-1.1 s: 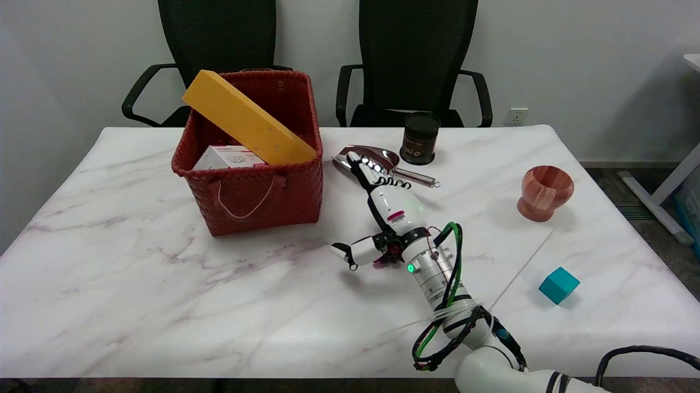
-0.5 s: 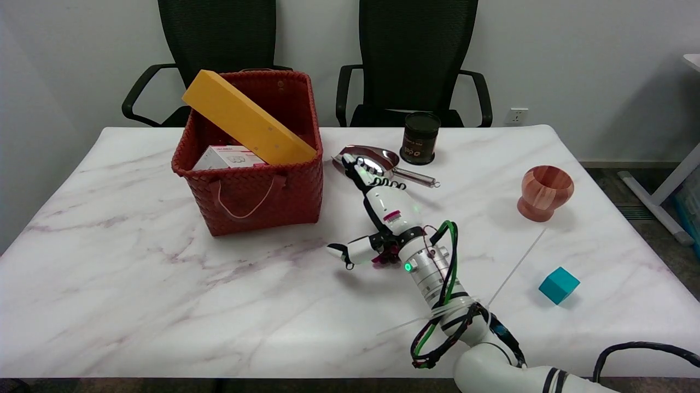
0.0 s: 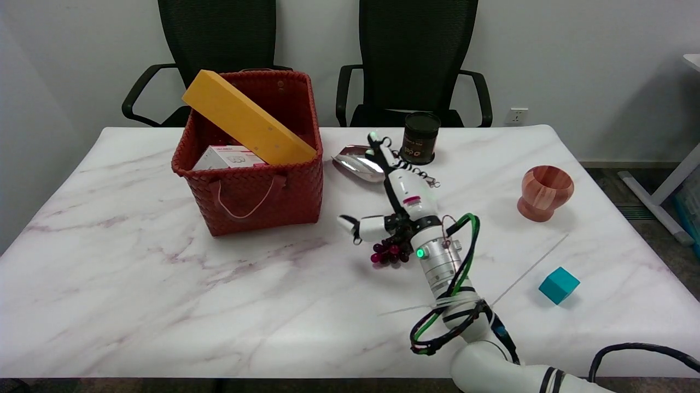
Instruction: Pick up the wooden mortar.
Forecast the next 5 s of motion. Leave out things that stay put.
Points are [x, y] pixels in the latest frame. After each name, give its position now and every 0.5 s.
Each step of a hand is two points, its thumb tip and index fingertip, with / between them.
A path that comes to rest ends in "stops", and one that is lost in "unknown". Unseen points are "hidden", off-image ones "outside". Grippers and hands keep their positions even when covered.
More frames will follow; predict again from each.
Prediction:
white five-fingered robot hand: [338, 218]/[371, 134] [375, 167]/[417, 108] [422, 143]/[479, 96] [467, 147]/[556, 103] [478, 169]/[600, 124] [497, 179]/[623, 143] [508, 177]/[622, 158] [510, 174]/[612, 167] [507, 174]/[600, 170] [513, 179]/[597, 172] [520, 180]/[595, 172]

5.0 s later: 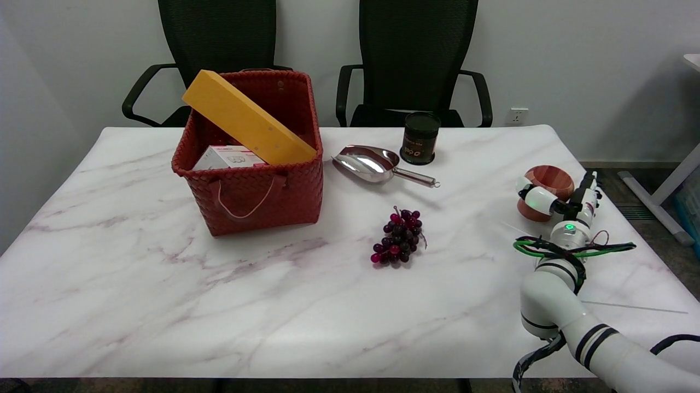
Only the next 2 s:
reddish-brown wooden mortar: [545, 193] [545, 192] [544, 192] [542, 190] [542, 163]
white five-fingered robot hand: [520, 180]/[595, 172] [522, 180]/[590, 170] [520, 179]/[567, 171] [517, 176]/[564, 169] [512, 151]/[560, 139]

